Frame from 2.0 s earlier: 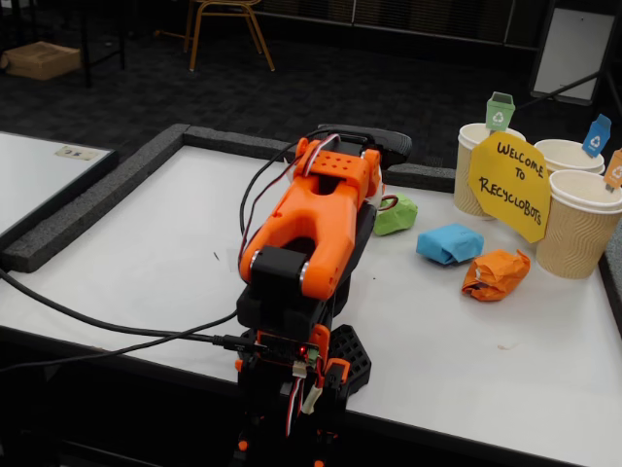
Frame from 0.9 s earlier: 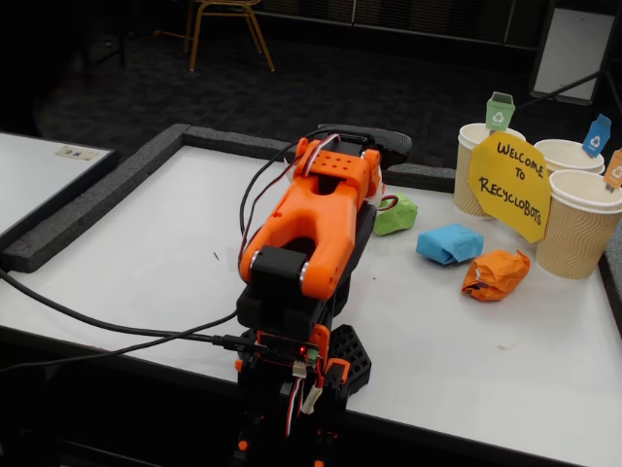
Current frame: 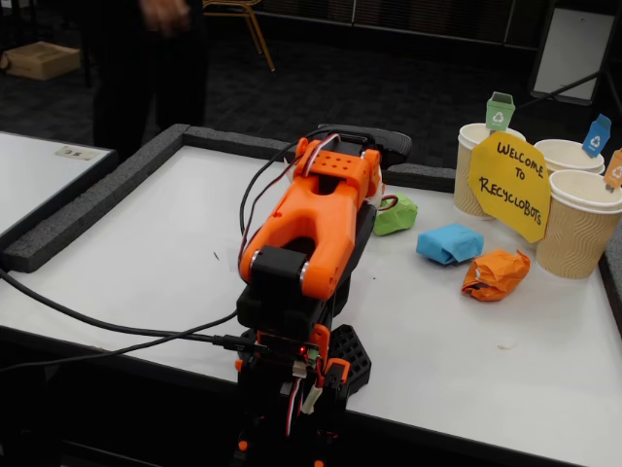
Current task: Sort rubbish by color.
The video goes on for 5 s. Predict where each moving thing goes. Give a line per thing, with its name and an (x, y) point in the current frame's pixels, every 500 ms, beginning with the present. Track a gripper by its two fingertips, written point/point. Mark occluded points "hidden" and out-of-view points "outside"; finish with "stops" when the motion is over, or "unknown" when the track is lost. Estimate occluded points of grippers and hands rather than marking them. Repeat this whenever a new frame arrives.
gripper: (352, 257)/(352, 257) (351, 257)/(351, 257) (351, 257)/(351, 257) (350, 257)/(350, 257) (350, 257)/(350, 257) (350, 256)/(351, 255) (369, 213)/(372, 206) (399, 153)/(402, 144) (423, 143)/(427, 134) (461, 180)/(462, 173) (463, 215)/(461, 210)

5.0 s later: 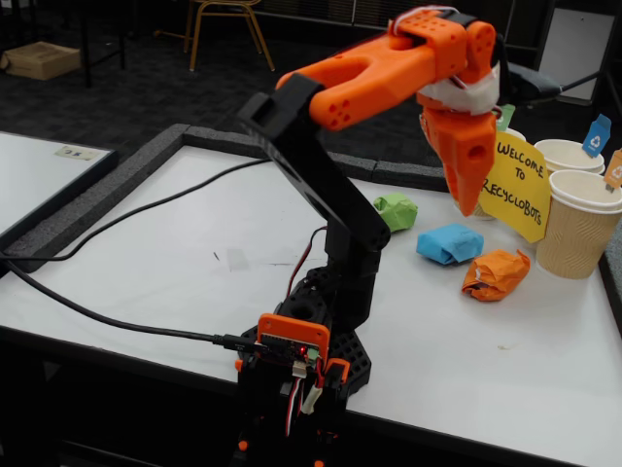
orange crumpled paper: (496, 274) (496, 274) (496, 274) (500, 275) (501, 254) (502, 233) (503, 211) (538, 145) (580, 110) (598, 119) (608, 136)
gripper: (463, 215)/(461, 210) (494, 237)/(492, 232) (492, 272)/(487, 261) (503, 280)/(497, 265) (506, 289)/(500, 272) (512, 278)/(511, 275) (507, 218)/(506, 216) (534, 153)/(533, 150) (586, 116)/(584, 113) (610, 112)/(608, 109) (615, 144)/(613, 141)

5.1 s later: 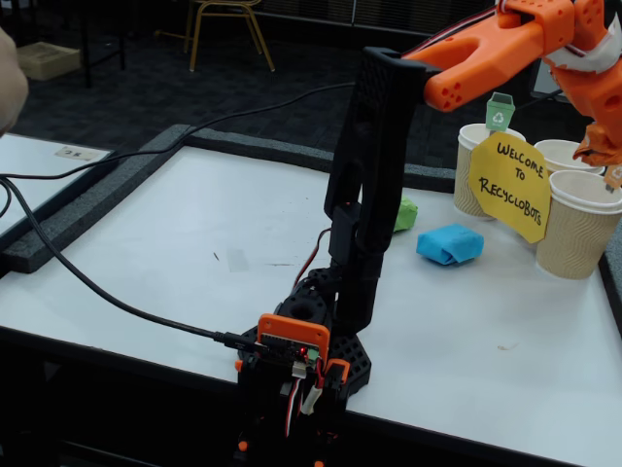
gripper: (616, 142)/(615, 140) outside/(614, 119) (603, 151)/(599, 145) (562, 76)/(562, 76) (506, 53)/(506, 53) (449, 70)/(449, 70) (434, 108)/(434, 108) (446, 142)/(446, 142) (458, 185)/(458, 185) (464, 211)/(457, 204) (470, 212)/(460, 202)

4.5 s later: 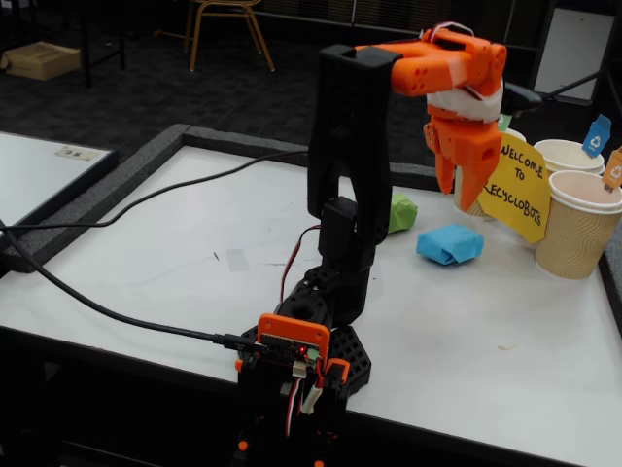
blue crumpled paper: (450, 244) (450, 244) (450, 245) (454, 246) (459, 248) (454, 248) (450, 244) (450, 244) (450, 244) (459, 238) (460, 229)
gripper: (464, 211)/(457, 204) (470, 212)/(460, 202) (456, 240)/(446, 230) (465, 246)/(456, 234) (470, 238)/(469, 237) (473, 208)/(473, 208) (477, 173)/(477, 173) (459, 228)/(459, 228) (446, 235)/(445, 234) (456, 236)/(450, 228) (453, 251)/(445, 241)

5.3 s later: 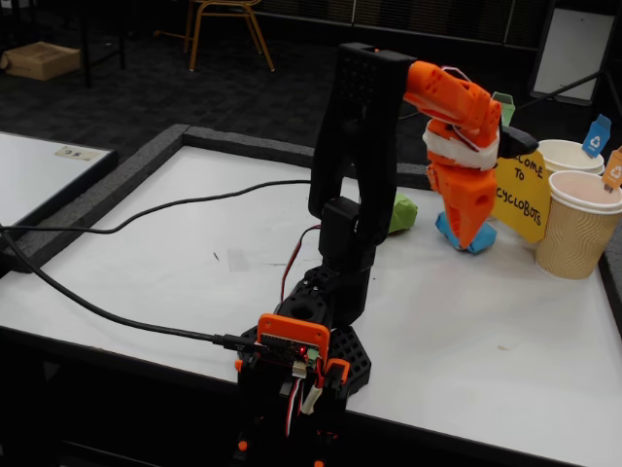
blue crumpled paper: (466, 232) (466, 232) (466, 232) (466, 232) (460, 232) (454, 232) (437, 234) stops
gripper: (464, 245)/(464, 245) (464, 237)/(464, 237) (494, 185)/(494, 185) (494, 207)/(494, 207) (490, 208)/(490, 208) (482, 221)/(482, 221) (459, 229)/(459, 229) (472, 185)/(472, 185) (443, 186)/(443, 185) (426, 210)/(426, 210) (415, 221)/(413, 221)

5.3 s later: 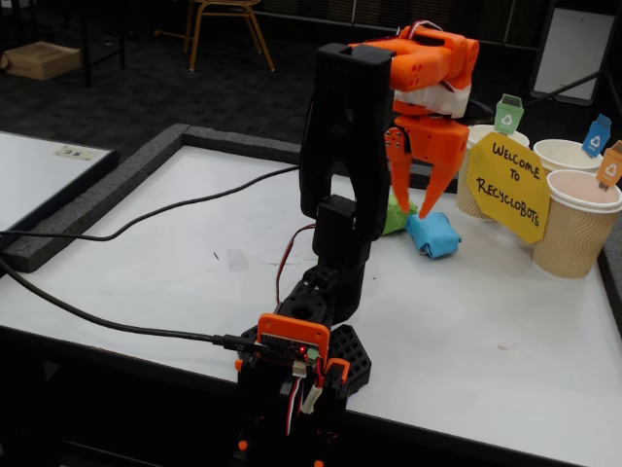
blue crumpled paper: (433, 234) (433, 234) (433, 234) (433, 234) (433, 234) (433, 234) (443, 234) (441, 237) (443, 209) (456, 166) (470, 123)
gripper: (418, 218)/(416, 218) (434, 200)/(434, 200) (462, 200)/(462, 200) (456, 196)/(459, 194) (436, 222)/(454, 215) (411, 243)/(435, 235) (435, 236)/(445, 232) (435, 239)/(441, 237) (435, 212)/(441, 211) (457, 144)/(460, 140) (470, 129)/(467, 124)

